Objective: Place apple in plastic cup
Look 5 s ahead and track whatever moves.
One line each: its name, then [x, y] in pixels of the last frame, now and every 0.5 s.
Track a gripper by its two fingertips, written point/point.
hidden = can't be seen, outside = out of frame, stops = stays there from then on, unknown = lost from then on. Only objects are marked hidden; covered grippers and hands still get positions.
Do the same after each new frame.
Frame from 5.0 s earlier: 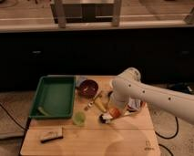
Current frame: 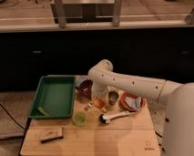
red-yellow apple: [99, 103] [99, 103] [99, 103] [99, 103] [98, 103] [98, 103] [98, 101] [94, 105] [88, 108] [82, 110] [81, 111]
robot's right gripper: [97, 102]/[96, 102] [97, 103]/[96, 103] [96, 104]/[95, 103] [96, 103]/[95, 103] [96, 103]/[95, 103] [95, 103]/[94, 103] [95, 102]/[94, 102] [91, 105]/[90, 105] [85, 109]/[84, 109] [81, 111]/[78, 112] [86, 111]/[70, 114]

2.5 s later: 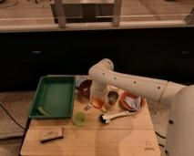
red-yellow apple: [98, 103] [98, 101] [94, 105] [88, 108] [82, 110] [81, 111] [79, 114] [80, 117] stops
robot's right gripper: [95, 103]/[94, 103] [95, 102]/[94, 102] [91, 105]/[90, 105] [85, 109]/[84, 109] [81, 111]/[78, 112] [86, 111]/[70, 114] [89, 110]/[67, 114] [89, 110]/[67, 114] [89, 109]/[68, 113] stops

